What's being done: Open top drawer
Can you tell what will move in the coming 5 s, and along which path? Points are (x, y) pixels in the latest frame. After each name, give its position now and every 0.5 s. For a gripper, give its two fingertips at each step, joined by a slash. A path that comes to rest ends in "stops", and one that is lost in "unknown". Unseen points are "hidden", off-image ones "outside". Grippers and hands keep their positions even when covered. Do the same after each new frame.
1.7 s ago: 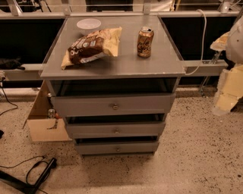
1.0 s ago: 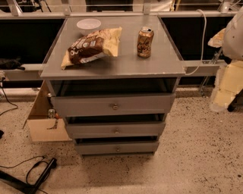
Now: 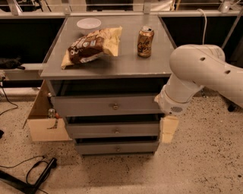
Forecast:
grey wooden top drawer: (114, 91) (114, 91) (114, 91) (114, 91) (114, 91) (114, 91) (114, 91) (114, 92) (114, 93) (114, 95) (114, 96)
robot gripper with yellow fingers: (165, 145)/(155, 100) (163, 139)/(153, 95) (161, 132)/(151, 91) (160, 127)/(151, 87) (157, 125)/(150, 86) (154, 123)/(149, 86) (152, 115)/(150, 95) (152, 108)/(151, 102) (153, 106)/(153, 102) stops

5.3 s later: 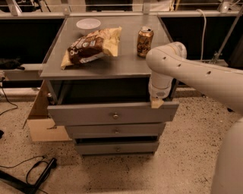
grey wooden top drawer: (114, 97) (114, 100) (114, 101) (114, 103) (114, 105) (114, 105) (114, 105) (114, 105) (114, 105) (114, 106) (114, 108)
robot gripper with yellow fingers: (155, 108)/(154, 103) (159, 111)/(157, 106) (161, 113)/(159, 108) (163, 116)/(161, 111) (170, 124)/(168, 120) (175, 128)/(173, 123) (176, 132)/(174, 125) (168, 141)/(157, 111) (162, 149)/(147, 112) (162, 148)/(147, 113) (162, 146)/(151, 116)

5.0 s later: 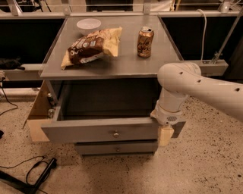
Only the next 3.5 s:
grey wooden top drawer: (114, 108) (113, 117) (113, 120) stops
robot gripper with yellow fingers: (162, 146)/(151, 116) (163, 147)/(157, 131) (163, 148)/(159, 136) (163, 148)/(159, 136) (164, 149)/(160, 137) (165, 149)/(161, 137) (165, 149)/(161, 137) (168, 155)/(161, 134)

